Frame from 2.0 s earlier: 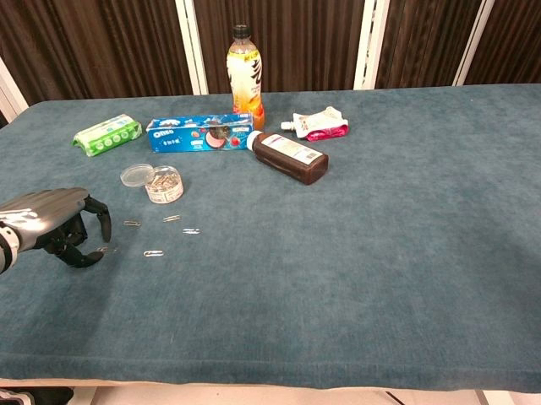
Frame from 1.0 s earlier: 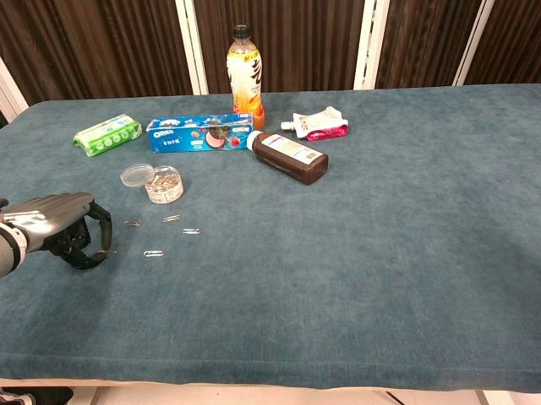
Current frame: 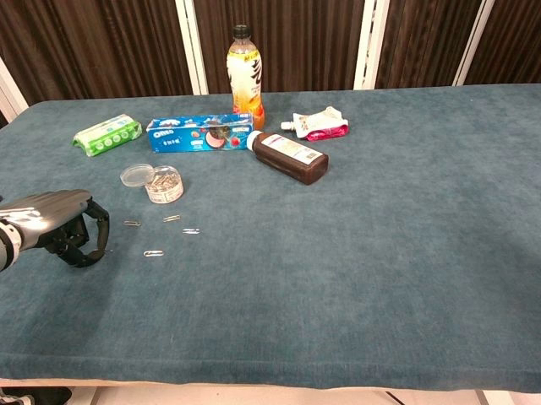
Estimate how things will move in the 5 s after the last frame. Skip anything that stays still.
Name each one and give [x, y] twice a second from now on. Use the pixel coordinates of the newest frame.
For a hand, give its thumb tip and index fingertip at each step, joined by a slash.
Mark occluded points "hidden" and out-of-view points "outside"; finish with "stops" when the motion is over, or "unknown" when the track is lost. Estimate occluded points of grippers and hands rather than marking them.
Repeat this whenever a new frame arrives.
silver paper clip: [103, 251] [104, 200] [127, 170] [152, 169] [161, 171] [165, 179] hidden [165, 179] stops
left robot hand: [102, 253]/[101, 249] [103, 203]/[102, 198] [126, 173]/[125, 168] [150, 171]/[148, 167] [157, 171]/[160, 167] [164, 166]/[168, 151] [164, 199]/[170, 186] [150, 244]/[156, 232] [150, 254]/[156, 244] [155, 257]/[159, 247] [160, 258]/[161, 251]

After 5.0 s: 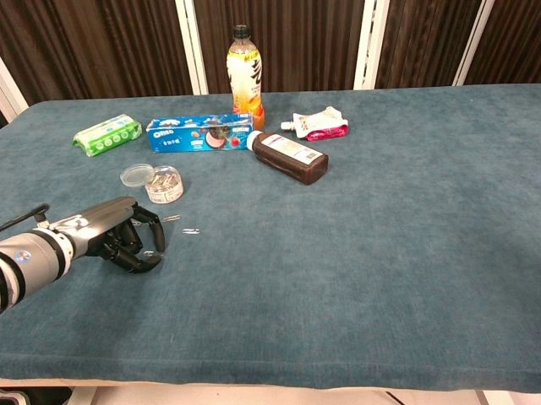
silver paper clip: [153, 253] [153, 254] [153, 256] [152, 259] [147, 254] [131, 233] [125, 169] [144, 159] [158, 173] [163, 178] [164, 180]
left robot hand: [160, 258]/[161, 251] [152, 256]/[151, 251] [152, 258]/[151, 253] [151, 261]/[149, 256] [144, 257]/[143, 252] [128, 235]/[128, 230] [123, 171]/[121, 166] [142, 163]/[140, 159] [154, 174]/[154, 169] [154, 168]/[159, 155] [151, 158]/[159, 133]

